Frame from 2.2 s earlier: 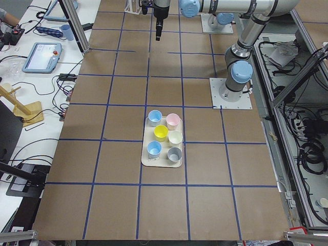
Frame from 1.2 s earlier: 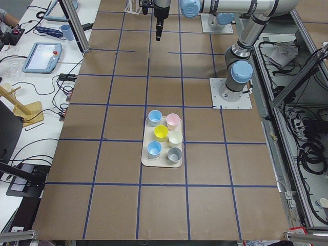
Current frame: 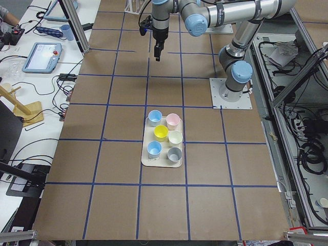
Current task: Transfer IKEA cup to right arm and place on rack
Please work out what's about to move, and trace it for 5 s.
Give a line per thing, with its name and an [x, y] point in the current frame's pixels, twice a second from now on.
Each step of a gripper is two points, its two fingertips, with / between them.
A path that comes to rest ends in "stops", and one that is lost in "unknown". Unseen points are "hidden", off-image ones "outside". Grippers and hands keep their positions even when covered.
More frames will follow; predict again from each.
light blue cup: [155, 118] [155, 118] [155, 118] [155, 118] [155, 118] [155, 118] [155, 115] [156, 112] [156, 106] [157, 86] hidden
robot's left gripper: [158, 60]/[162, 49] [158, 84]/[164, 72] [151, 103]/[162, 93] [148, 118]/[160, 110] [144, 125]/[157, 117] [144, 126]/[156, 118] [146, 126]/[155, 120] [150, 122]/[150, 122] [152, 110]/[152, 110] [154, 71]/[155, 70] [156, 42]/[156, 42]

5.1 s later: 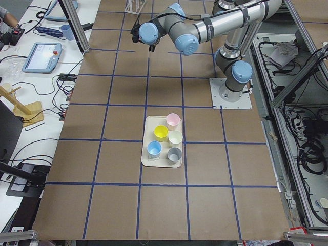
robot's left gripper: [156, 37]/[156, 37] [156, 17]/[156, 17] [156, 3]/[156, 3] [161, 1]/[161, 1] [162, 0]/outside outside outside [164, 7]/outside [166, 21]/[165, 4] [166, 36]/[166, 21] [161, 39]/[163, 27]
robot's right gripper: outside outside/[164, 0] outside outside outside outside outside outside outside outside outside

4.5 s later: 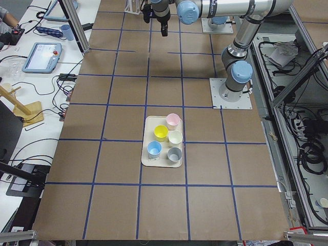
robot's left gripper: [165, 36]/[166, 22] [160, 39]/[162, 27] [155, 39]/[157, 29] [155, 40]/[156, 30] stops

